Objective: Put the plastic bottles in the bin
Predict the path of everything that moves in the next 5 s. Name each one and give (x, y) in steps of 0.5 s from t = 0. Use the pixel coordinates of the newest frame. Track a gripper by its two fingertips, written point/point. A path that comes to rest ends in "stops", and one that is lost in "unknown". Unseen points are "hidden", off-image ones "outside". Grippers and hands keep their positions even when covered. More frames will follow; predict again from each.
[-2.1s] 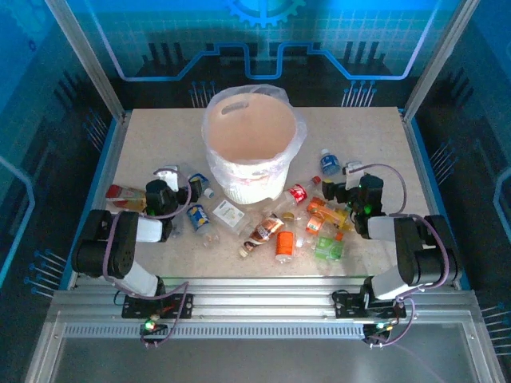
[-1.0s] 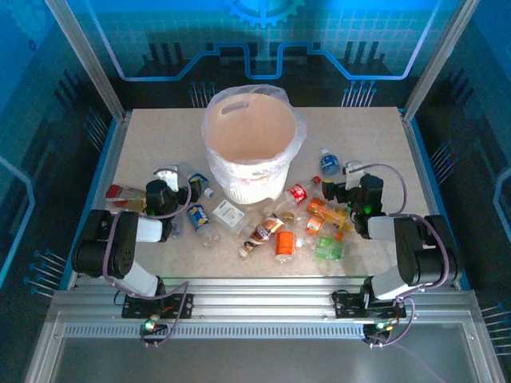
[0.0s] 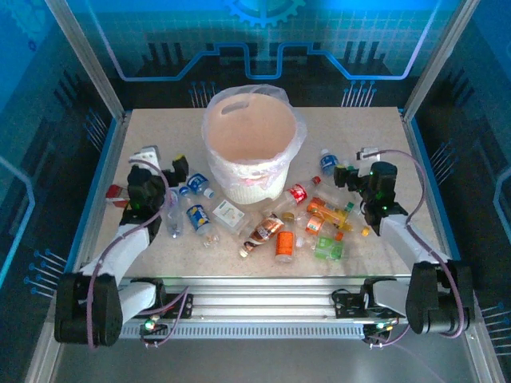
red and gold label bottle: (133, 199) (133, 199) (133, 199) (133, 199) (133, 199) (133, 199) (132, 190) (134, 151) (156, 94) (203, 58) (256, 58)
robot's left gripper: (150, 160)/(179, 156) (119, 183)/(142, 161) (116, 207)/(135, 183) (117, 210)/(134, 186) (122, 216)/(138, 191) (129, 211)/(143, 187) (135, 201)/(142, 188) (129, 166)/(135, 156) (155, 99)/(165, 92) (207, 61)/(219, 59) (258, 65)/(271, 67)
robot's right gripper: (341, 166)/(370, 164) (353, 164)/(383, 167) (354, 176)/(385, 181) (353, 179)/(383, 184) (357, 177)/(387, 182) (356, 178)/(386, 183) (355, 179)/(385, 183) (355, 179)/(386, 183) (358, 180)/(389, 186) (358, 183)/(389, 190) (358, 183)/(388, 192)

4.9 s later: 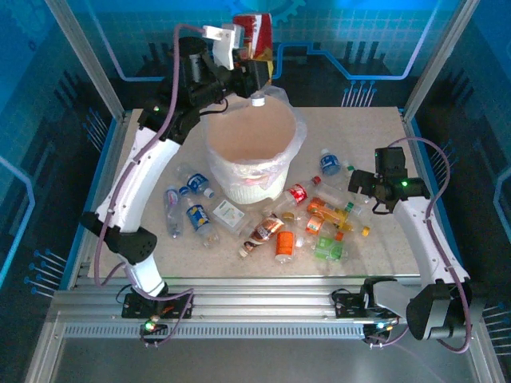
red and gold label bottle: (254, 55) (263, 69) (262, 93) (261, 117) (259, 137) (258, 154) (257, 161) stops
robot's left gripper: (255, 62)/(268, 64) (263, 75)/(275, 79) (257, 111)/(269, 116) (253, 129)/(264, 136) (247, 131)/(268, 144) (240, 109)/(268, 122) (185, 115)/(220, 124) (150, 196)/(180, 186) (157, 218)/(177, 205) (159, 219)/(176, 205) (161, 221)/(174, 209)
robot's right gripper: (358, 183)/(389, 191) (358, 183)/(388, 192) (359, 183)/(390, 192) (366, 186)/(395, 197) (363, 192)/(391, 203) (361, 190)/(388, 201) (364, 186)/(391, 198) (367, 185)/(395, 198) stops

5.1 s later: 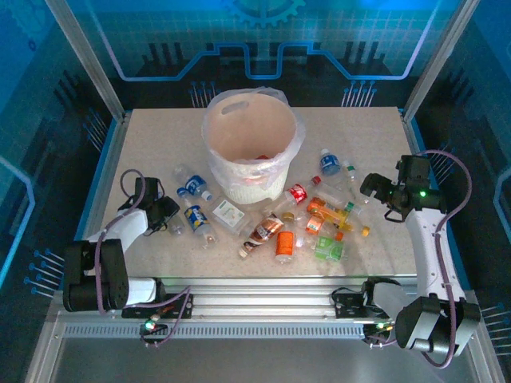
slim clear bottle with white cap: (170, 211) (164, 205) (151, 178) (146, 147) (155, 117) (185, 98) (223, 100) (250, 113) (247, 121) (247, 139) (248, 156)
robot's left gripper: (162, 219)/(172, 209) (160, 212)/(168, 204) (147, 183)/(155, 175) (145, 156)/(153, 148) (146, 123)/(154, 117) (182, 103)/(190, 99) (225, 100)/(234, 97) (246, 120)/(256, 120) (242, 128)/(253, 129) (237, 129)/(256, 132) (230, 118)/(258, 122)
robot's right gripper: (369, 187)/(397, 201) (369, 187)/(397, 201) (369, 188)/(397, 202) (368, 191)/(396, 204) stops

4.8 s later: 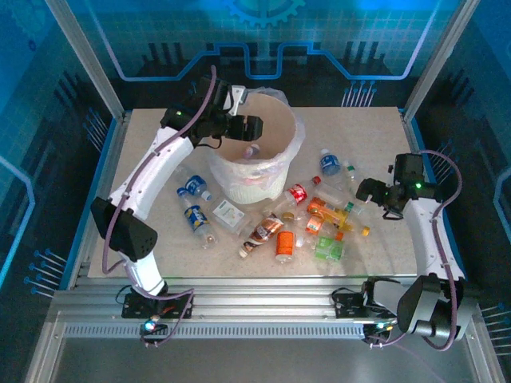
blue-label bottle with blue cap: (197, 219) (197, 219) (197, 219) (197, 219) (197, 219) (197, 219) (196, 220) (192, 222) (188, 223) (186, 222) (175, 212)
robot's left gripper: (235, 125)/(258, 129) (220, 105)/(250, 109) (176, 133)/(209, 132) (164, 206)/(191, 193) (177, 221)/(201, 207) (181, 222)/(204, 208) (183, 226)/(204, 213) (185, 227)/(203, 215) (184, 231)/(198, 219) (187, 226)/(195, 218) (174, 220)/(183, 213)

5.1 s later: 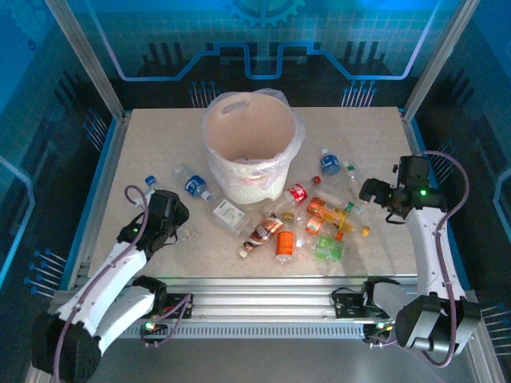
blue-label bottle with blue cap: (172, 210) (160, 187) (155, 150) (190, 115) (236, 96) (255, 105) (260, 125) (261, 152) (265, 152) stops
robot's left gripper: (171, 217)/(180, 209) (160, 194)/(170, 187) (157, 157)/(168, 151) (193, 123)/(204, 120) (237, 103)/(248, 103) (253, 111)/(264, 115) (253, 125)/(264, 129) (247, 120)/(270, 128) (234, 113)/(261, 119) (175, 133)/(205, 126) (160, 175)/(184, 159)

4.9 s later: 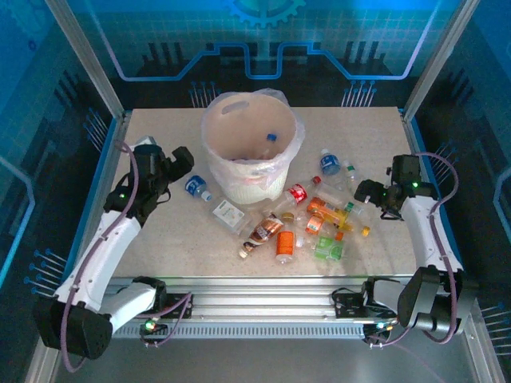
blue-label bottle with white cap: (192, 183) (192, 183) (192, 183) (193, 183) (194, 182) (185, 172) (178, 123) (242, 114) (256, 120) (258, 128) hidden
robot's left gripper: (159, 170)/(184, 154) (168, 181)/(191, 164) (179, 189)/(199, 172) (182, 192)/(199, 176) (187, 187)/(200, 174) (182, 174)/(191, 166) (171, 125)/(183, 118) (238, 102)/(253, 103) (253, 113)/(268, 116) (253, 120)/(272, 126) (248, 108)/(277, 117)
robot's right gripper: (362, 196)/(389, 208) (362, 198)/(389, 211) (362, 198)/(389, 211) (363, 198)/(390, 211) (363, 199)/(390, 212) (363, 200)/(391, 213) (364, 196)/(392, 210) (362, 195)/(390, 209) (353, 204)/(381, 217) (340, 213)/(367, 225) (333, 209)/(361, 221)

